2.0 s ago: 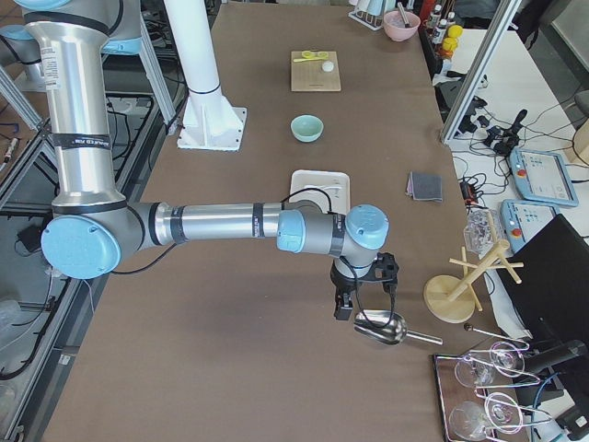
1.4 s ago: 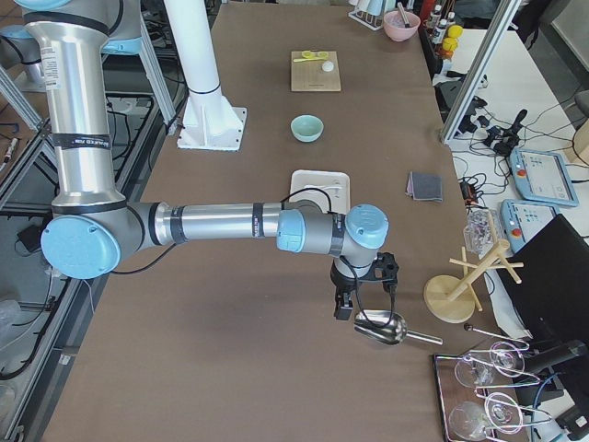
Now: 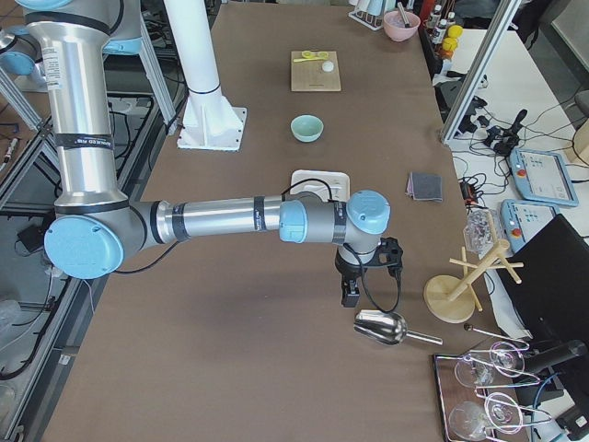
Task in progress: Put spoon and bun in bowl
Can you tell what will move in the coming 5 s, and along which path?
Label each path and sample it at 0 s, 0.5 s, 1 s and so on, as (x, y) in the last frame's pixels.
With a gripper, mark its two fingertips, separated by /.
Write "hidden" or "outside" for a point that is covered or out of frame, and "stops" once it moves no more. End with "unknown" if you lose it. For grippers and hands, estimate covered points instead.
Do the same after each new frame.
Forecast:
white ceramic spoon: (320, 188) hidden hidden hidden hidden (320, 188) (320, 188) (320, 188) (320, 172) (320, 144) (320, 121)
left gripper (near arm): (349, 307)/(351, 302) (354, 275)/(356, 270) (360, 243)/(362, 238) (354, 223)/(355, 218) (342, 207)/(344, 202) (335, 197)/(337, 192) (333, 194)/(335, 190) (331, 192)/(332, 187) (330, 175)/(331, 170) (329, 147)/(330, 143) (328, 125)/(329, 121)
right gripper (far arm): outside outside (350, 21)/(352, 18) (349, 24)/(352, 20) (348, 28)/(352, 23) (347, 30)/(352, 24) (347, 30)/(352, 24) (347, 30)/(352, 24) (344, 36)/(349, 30) (337, 46)/(342, 40) (332, 56)/(336, 49)

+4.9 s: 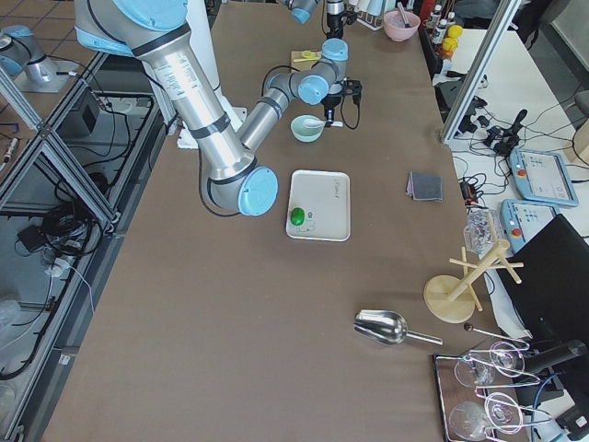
white ceramic spoon: (320, 123) (318, 116) (316, 111) (315, 109) (315, 113) (314, 121) (314, 127) hidden hidden hidden hidden
round white bun: hidden hidden hidden hidden hidden hidden (341, 55) (334, 72) (328, 89) (324, 99) hidden
left gripper (near arm): (329, 127)/(329, 123) (326, 120)/(327, 116) (324, 115)/(325, 111) (323, 113)/(324, 109) (321, 116)/(322, 112) (319, 121)/(320, 117) (320, 129)/(321, 125) (330, 144)/(332, 140) (340, 159)/(343, 155) (347, 171)/(350, 167) (350, 179)/(354, 175)
right gripper (far arm): (333, 53)/(337, 47) (330, 62)/(334, 56) (328, 66)/(332, 60) (331, 58)/(333, 53) (334, 54)/(335, 49) (338, 51)/(339, 47) (339, 55)/(341, 50) (333, 71)/(335, 67) (327, 88)/(328, 83) (320, 102)/(322, 97) (314, 112)/(316, 107)

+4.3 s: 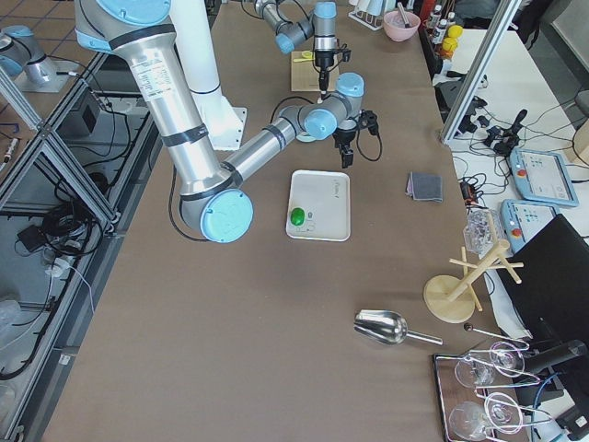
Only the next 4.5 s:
round white bun: (324, 99) hidden hidden hidden hidden (302, 128) stops
left gripper (near arm): (345, 168)/(349, 164) (349, 176)/(352, 172) (352, 184)/(356, 180) (355, 196)/(359, 192) (357, 208)/(362, 204) (352, 243)/(355, 239) (346, 268)/(348, 263) (338, 285)/(340, 280) (331, 302)/(333, 297) (330, 307)/(332, 302)
right gripper (far arm): (323, 98)/(325, 93) (317, 108)/(318, 103) (310, 118)/(312, 113) (323, 91)/(326, 85) (335, 64)/(340, 56) outside outside outside outside outside

